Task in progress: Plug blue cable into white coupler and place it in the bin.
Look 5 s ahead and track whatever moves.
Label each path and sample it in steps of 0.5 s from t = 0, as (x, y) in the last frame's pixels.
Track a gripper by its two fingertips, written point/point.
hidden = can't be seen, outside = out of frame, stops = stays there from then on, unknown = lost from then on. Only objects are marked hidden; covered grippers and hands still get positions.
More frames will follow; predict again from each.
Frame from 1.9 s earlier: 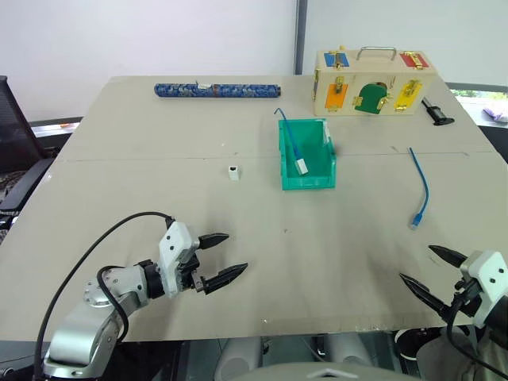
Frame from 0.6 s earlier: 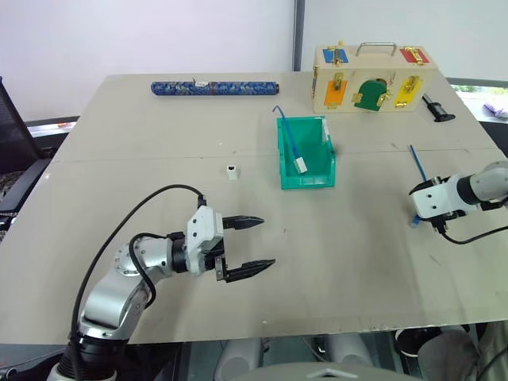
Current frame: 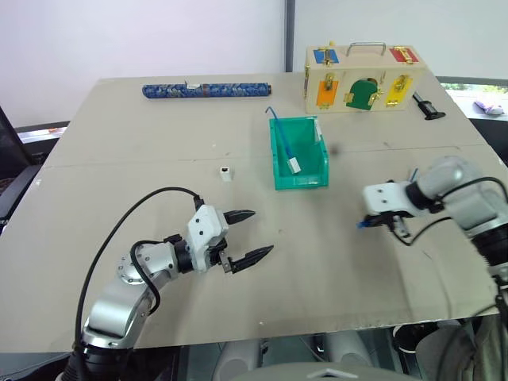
blue network cable: (393, 206) (337, 202) (344, 203) (344, 203) (350, 214) (369, 196) (380, 190) (387, 184) (386, 184) (386, 184) (387, 180)
white coupler: (225, 174) (225, 174) (233, 172) (233, 172) (233, 172) (233, 172) (233, 172) (233, 172) (233, 172) (233, 172) (239, 178)
left gripper: (256, 213)/(274, 246) (243, 219)/(260, 250) (272, 200)/(287, 232) (293, 202)/(302, 220) (306, 221)/(310, 229) (319, 203)/(321, 210) (323, 198)/(325, 206) (321, 199)/(323, 210) (277, 187)/(284, 199) (233, 175)/(246, 189) (231, 174)/(243, 189)
right gripper: (364, 220)/(365, 225) (302, 207)/(302, 213) (325, 193)/(317, 223) (383, 225)/(362, 256) (389, 225)/(364, 249) (351, 213)/(336, 218) (330, 197)/(324, 198) stops

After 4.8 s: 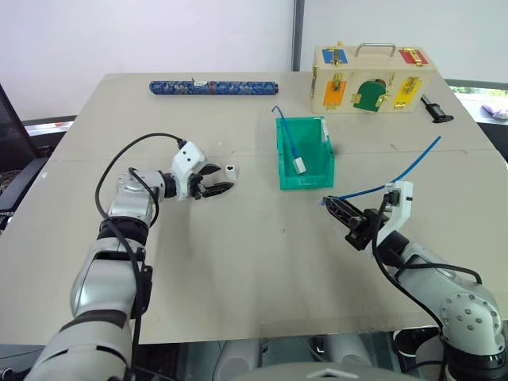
blue network cable: (385, 183) (389, 175) (393, 168) (349, 146) (314, 150) (298, 152) (281, 157) (279, 160) (287, 150) (300, 132) (292, 138)
white coupler: (233, 172) (250, 187) (267, 201) (289, 215) (293, 220) (293, 221) (294, 222) (294, 222) (304, 197) (319, 156) (314, 170)
left gripper: (221, 168)/(235, 184) (246, 183)/(255, 197) (270, 199)/(275, 209) (293, 213)/(298, 224) (296, 217)/(302, 228) (296, 218)/(302, 229) (296, 219)/(302, 229) (297, 220)/(303, 231) (310, 190)/(314, 199) (330, 140)/(331, 144) (299, 155)/(305, 165)
right gripper: (327, 196)/(322, 198) (328, 197)/(323, 201) (329, 199)/(324, 203) (307, 200)/(304, 207) (294, 205)/(292, 212) (291, 208)/(289, 215) (291, 212)/(289, 219) (309, 185)/(298, 212) (349, 179)/(325, 209) (402, 187)/(365, 207) (406, 193)/(371, 215)

